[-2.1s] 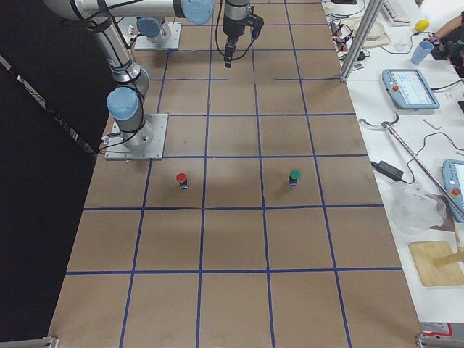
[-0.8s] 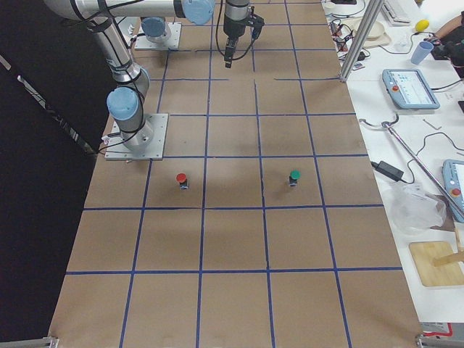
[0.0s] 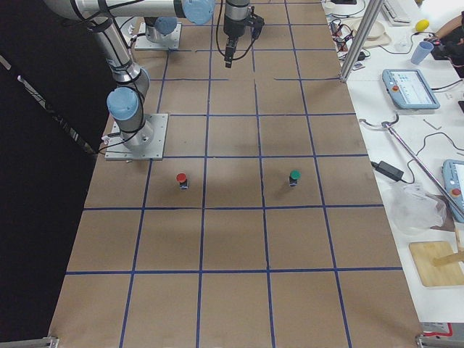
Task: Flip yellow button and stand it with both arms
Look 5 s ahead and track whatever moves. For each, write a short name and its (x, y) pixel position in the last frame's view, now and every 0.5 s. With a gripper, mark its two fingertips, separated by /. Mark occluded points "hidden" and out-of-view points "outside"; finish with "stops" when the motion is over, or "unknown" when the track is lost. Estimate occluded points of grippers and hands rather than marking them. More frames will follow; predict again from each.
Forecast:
robot's left gripper: outside outside/(228, 2) (236, 1)/(231, 8) (235, 4)/(230, 11) (234, 5)/(229, 12) (233, 7)/(230, 11) (233, 4)/(230, 7) (231, 6)/(229, 8) (233, 23)/(232, 22) (233, 28)/(233, 24) (226, 24)/(227, 17)
robot's right gripper: (233, 53)/(228, 67) (233, 53)/(228, 67) (233, 53)/(228, 67) (233, 53)/(228, 67) (233, 52)/(228, 66) (229, 48)/(224, 62) (224, 50)/(219, 64) (227, 49)/(222, 63) (226, 51)/(220, 65) (234, 47)/(221, 62) (246, 38)/(228, 50)

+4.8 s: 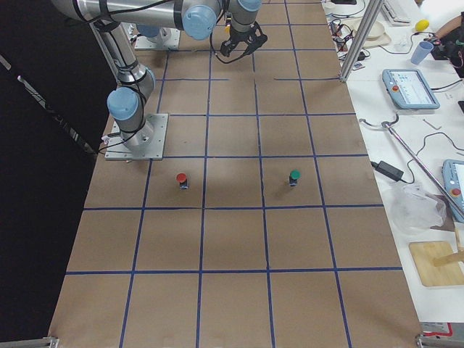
robot's right gripper: (244, 42)/(227, 55) (252, 30)/(231, 39) (257, 26)/(235, 32) (252, 30)/(231, 33) (246, 25)/(224, 27) (238, 25)/(216, 27) (234, 25)/(213, 27) (235, 25)/(214, 27) (236, 24)/(218, 25) (232, 24)/(223, 24) (232, 23)/(223, 24)

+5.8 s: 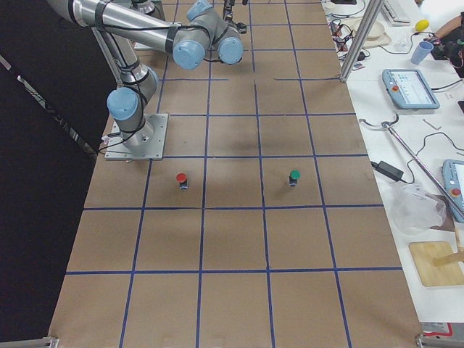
yellow push button: hidden hidden (229, 61) (229, 76) (228, 106) (234, 125) (242, 141) (246, 152) (251, 163) (252, 170) (251, 173)
robot's left gripper: (227, 24)/(231, 8) (235, 18)/outside (244, 17)/(251, 2) (247, 19)/(253, 11) (246, 10)/(252, 9) outside outside outside stops
robot's right gripper: (233, 24)/(223, 24) (234, 28)/(224, 29) (237, 40)/(228, 43) (233, 74)/(226, 80) (232, 103)/(230, 112) (237, 117)/(241, 125) (242, 140)/(249, 147) (247, 157)/(256, 162) (250, 160)/(259, 164) (250, 166)/(259, 170) (249, 169)/(258, 172)

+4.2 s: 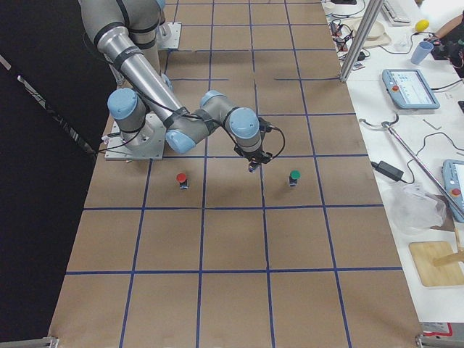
yellow push button: (252, 166) (251, 171) (251, 174) stops
robot's right gripper: (251, 160)/(260, 164) (250, 168)/(259, 171) (248, 170)/(257, 172) (248, 170)/(257, 171) (248, 171)/(257, 172) (247, 171)/(257, 172) (244, 171)/(260, 172) (246, 170)/(262, 172) (248, 162)/(265, 167) (245, 125)/(261, 139) (241, 87)/(245, 105)

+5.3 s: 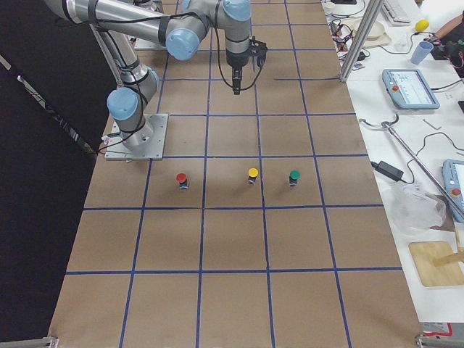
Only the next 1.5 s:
robot's right gripper: (239, 75)/(237, 93) (237, 50)/(232, 66) (231, 48)/(227, 62) (238, 49)/(233, 64)

